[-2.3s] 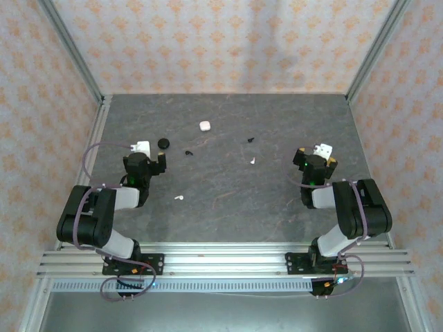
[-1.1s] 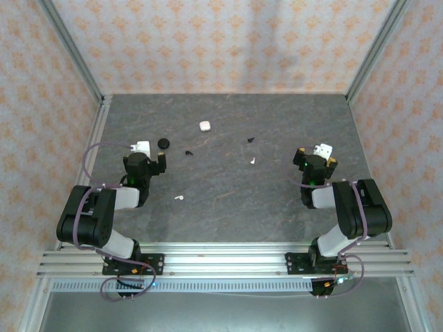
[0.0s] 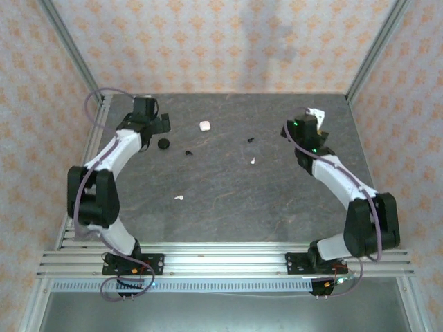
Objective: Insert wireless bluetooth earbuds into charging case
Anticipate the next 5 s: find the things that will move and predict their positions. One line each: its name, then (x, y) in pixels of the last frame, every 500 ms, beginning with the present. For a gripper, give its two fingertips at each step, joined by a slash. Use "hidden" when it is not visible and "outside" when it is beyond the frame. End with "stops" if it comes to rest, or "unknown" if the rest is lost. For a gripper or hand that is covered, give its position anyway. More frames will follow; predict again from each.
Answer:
white charging case: (205, 126) hidden hidden hidden hidden hidden (220, 155) (223, 165) (221, 158) (218, 146) (215, 134)
robot's left gripper: (138, 122)/(162, 120) (158, 126)/(179, 123) (145, 141)/(165, 137) (146, 143)/(166, 138) (145, 143)/(165, 139) (141, 148)/(161, 143) (142, 157)/(163, 154) (156, 161)/(177, 160) (160, 163)/(180, 163) (167, 158)/(185, 160) (189, 138)/(200, 140)
robot's right gripper: (288, 127)/(314, 129) (218, 122)/(237, 119) (199, 127)/(218, 125) (195, 124)/(213, 122) (197, 125)/(211, 124) (201, 131)/(211, 130) (216, 157)/(227, 157) (213, 166)/(230, 167) (212, 166)/(227, 167) (218, 166)/(225, 167) (211, 130)/(218, 133)

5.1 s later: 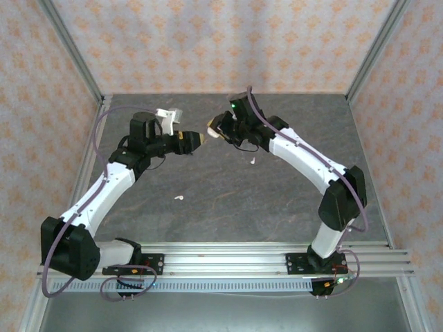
white charging case: (214, 131) (215, 128) (215, 125) (216, 121) (217, 112) (218, 102) (218, 106) (219, 113) (218, 120) (215, 127) (212, 134)
robot's left gripper: (192, 135)/(203, 136) (211, 130)/(218, 132) (214, 125)/(218, 126) (217, 122)/(217, 122) (219, 110)/(219, 110) (220, 107)/(220, 107) (217, 109)/(220, 110) (208, 117)/(213, 118) (215, 123)/(219, 125) (216, 126)/(216, 126) (212, 135)/(213, 135)
robot's right gripper: (211, 129)/(217, 132) (210, 120)/(215, 124) (211, 120)/(216, 125) (214, 117)/(224, 124) (226, 103)/(232, 105) (220, 101)/(222, 102) (219, 103)/(219, 103) (221, 116)/(222, 115) (219, 119)/(220, 118) (218, 120)/(219, 119) (214, 127)/(216, 126)

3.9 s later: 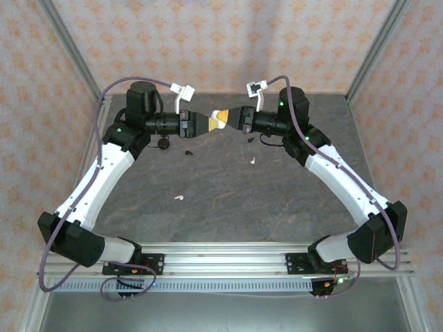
white charging case: (219, 119) (216, 126) (213, 132) (210, 139) (193, 144) (177, 149) (165, 158) (164, 165) (165, 166) (163, 165) (161, 164)
robot's left gripper: (214, 122)/(217, 124) (216, 125)/(218, 126) (213, 132)/(213, 133) (208, 143)/(208, 144) (189, 147)/(190, 148) (172, 150)/(173, 151) (163, 163)/(164, 164) (165, 171)/(166, 172) (165, 171)/(166, 172) (163, 170)/(164, 171) (160, 170)/(161, 170)
robot's right gripper: (220, 118)/(221, 117) (218, 120)/(219, 119) (215, 125)/(216, 123) (213, 127)/(219, 124) (218, 129)/(227, 129) (188, 184)/(194, 184) (171, 197)/(176, 196) (177, 207)/(182, 206) (184, 195)/(187, 195) (184, 188)/(191, 187) (174, 190)/(183, 189)

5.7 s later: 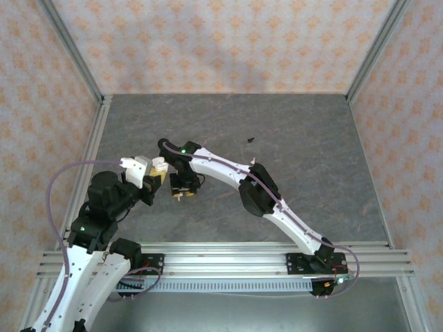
white charging case: (159, 165) (160, 165) (170, 163) (179, 160) (187, 156) (193, 146) (196, 138) stops
white earbud: (180, 196) (183, 196) (209, 188) (230, 181) hidden (215, 139) (210, 128) (202, 130) (201, 132) (200, 133) hidden
robot's left gripper: (160, 171)/(161, 171) (160, 171)/(161, 172) (169, 168)/(170, 169) (179, 165)/(180, 165) (186, 162)/(187, 163) (193, 149)/(194, 149) (195, 143)/(196, 144) stops
robot's right gripper: (176, 197)/(185, 195) (183, 196)/(187, 195) (208, 187)/(212, 186) (229, 179)/(231, 178) (224, 155)/(226, 154) (215, 137)/(217, 135) (214, 128)/(217, 127) (203, 131)/(204, 129) (201, 133)/(203, 131) (202, 135)/(204, 133) (203, 136)/(205, 134)

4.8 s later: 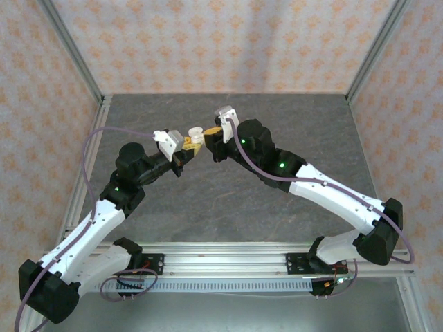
white charging case: (197, 136) (193, 138) (181, 145) (173, 152) (172, 156) (174, 157) (173, 157) stops
robot's left gripper: (196, 141)/(197, 142) (194, 142)/(195, 143) (180, 149)/(181, 150) (171, 159)/(172, 159) (172, 162)/(173, 163) (174, 162)/(175, 163) (173, 162)/(174, 163) stops
robot's right gripper: (203, 135)/(205, 134) (207, 136)/(209, 134) (210, 141)/(215, 140) (192, 157)/(195, 156) (201, 162)/(203, 162) (204, 175)/(206, 174) (199, 183)/(203, 181) (192, 170)/(199, 165) (193, 174)/(199, 168) stops

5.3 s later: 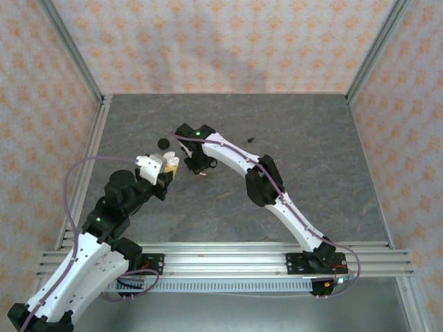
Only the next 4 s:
white charging case: (171, 160) (174, 160) (179, 150) (188, 131) (190, 123) stops
white earbud: (202, 174) (205, 174) (211, 151) (203, 116) (198, 113) (194, 113) (193, 116) (193, 121) (193, 123)
robot's left gripper: (171, 165)/(172, 166) (174, 165)/(175, 165) (179, 155)/(180, 156) (190, 134)/(191, 134) (191, 127)/(192, 128) stops
robot's right gripper: (196, 173)/(199, 171) (200, 173)/(202, 171) (207, 146)/(208, 145) (204, 116)/(205, 116) (199, 105)/(200, 105) (194, 111)/(195, 111) (194, 111)/(195, 111) (195, 113)/(196, 113) (195, 117)/(197, 117)

